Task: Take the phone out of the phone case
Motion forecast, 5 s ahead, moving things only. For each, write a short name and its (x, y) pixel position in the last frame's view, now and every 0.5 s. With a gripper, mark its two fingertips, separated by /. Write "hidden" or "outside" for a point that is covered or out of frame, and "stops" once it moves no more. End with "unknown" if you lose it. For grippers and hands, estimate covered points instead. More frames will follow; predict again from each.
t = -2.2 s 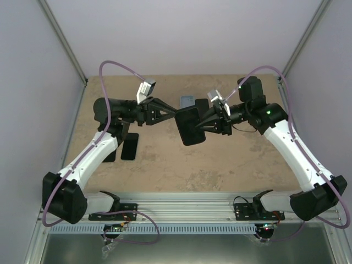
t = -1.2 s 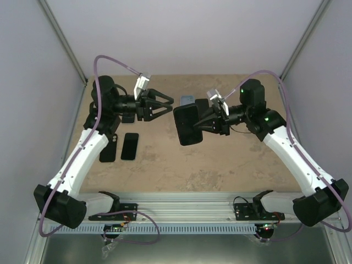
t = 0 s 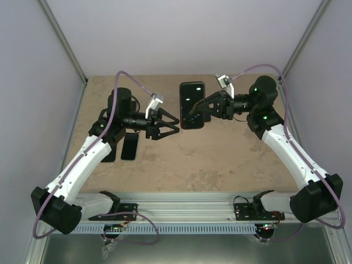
black-screened phone with pink edges: (192, 106) (195, 102) (198, 101) (195, 102) (192, 103) (190, 108) (188, 110) (184, 102) stops
black phone case: (192, 106) (195, 102) (198, 101) (195, 102) (192, 103) (190, 108) (188, 110) (184, 102) stops
robot's left gripper: (179, 122)/(179, 130) (182, 120)/(183, 127) (183, 118)/(183, 123) (182, 115)/(183, 119) (181, 111)/(182, 115) (182, 113)/(182, 117) (183, 117)/(183, 118) (179, 107)/(179, 107) stops
robot's right gripper: (198, 107)/(197, 106) (200, 103)/(200, 102) (202, 104)/(202, 103) (202, 104)/(201, 103) (196, 108)/(195, 107) (193, 113)/(193, 112) (192, 116)/(191, 115) (196, 109)/(196, 103) (193, 101)/(200, 87) (184, 118)/(188, 98) (182, 122)/(185, 104)

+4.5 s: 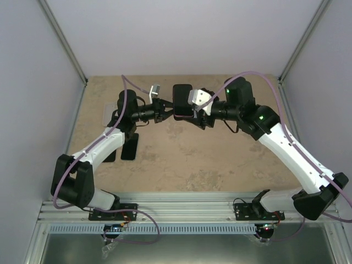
black-screened phone with pink edges: (183, 101) (183, 102) (182, 102) (182, 103) (182, 105) (184, 108) (193, 103) (199, 99) (200, 101) (200, 99) (201, 96)
black phone case: (183, 102) (183, 103) (182, 104) (182, 104) (182, 106) (182, 107) (179, 130) (183, 140) (186, 142) stops
robot's left gripper: (179, 108)/(180, 107) (180, 108)/(180, 107) (179, 108)/(180, 106) (178, 108)/(179, 107) (179, 110)/(179, 109) (178, 113)/(179, 112) (176, 135)/(176, 134) (180, 144)/(181, 143) (183, 146)/(184, 146) (181, 148)/(189, 143) (171, 131)/(181, 125)
robot's right gripper: (183, 118)/(188, 98) (182, 121)/(185, 103) (181, 117)/(183, 104) (182, 112)/(183, 105) (184, 105)/(184, 103) (186, 109)/(186, 108) (196, 103)/(196, 102) (203, 100)/(203, 99) (202, 102)/(203, 101) (202, 103)/(203, 101) (202, 98)/(203, 97)

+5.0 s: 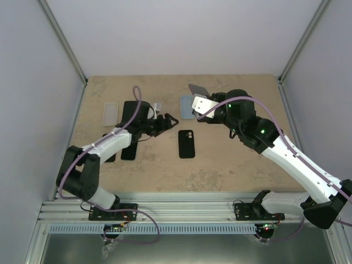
black-screened phone with pink edges: (201, 95) (202, 92) (193, 93) (188, 97) (185, 101) (183, 102) (180, 99) (186, 105) (191, 112) (196, 119) (210, 128)
robot's left gripper: (169, 128)/(179, 122) (167, 97)/(170, 91) (176, 96)/(175, 90) (178, 98)/(178, 94) (181, 99)/(181, 98) (177, 97)/(177, 96) (174, 95)/(174, 95) (178, 98)/(178, 98) (187, 106)/(187, 106) (190, 110)/(190, 110) (186, 106)/(192, 107)
robot's right gripper: (203, 97)/(203, 96) (203, 98)/(203, 97) (196, 103)/(196, 102) (190, 108)/(190, 107) (188, 113)/(188, 113) (191, 121)/(193, 108) (193, 123)/(202, 101) (195, 111)/(201, 102) (196, 110)/(197, 109) (197, 114)/(197, 113) (214, 125)/(214, 125)

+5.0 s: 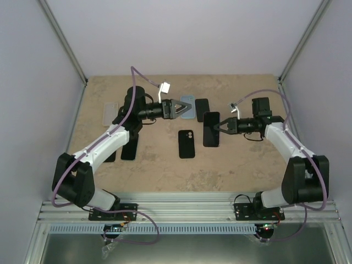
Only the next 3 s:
black-screened phone with pink edges: (211, 129) (210, 137) (208, 140) stops
robot's left gripper: (185, 105)/(191, 106) (182, 105)/(190, 105) (182, 104)/(189, 104) (181, 104)/(189, 104) (179, 102)/(187, 102) (165, 98)/(175, 96) (133, 85)/(146, 82)
robot's right gripper: (215, 127)/(215, 127) (212, 135)/(213, 135) (211, 138)/(211, 138) (209, 138)/(211, 140) (210, 136)/(215, 141) (213, 129)/(221, 133) (230, 108)/(240, 106)

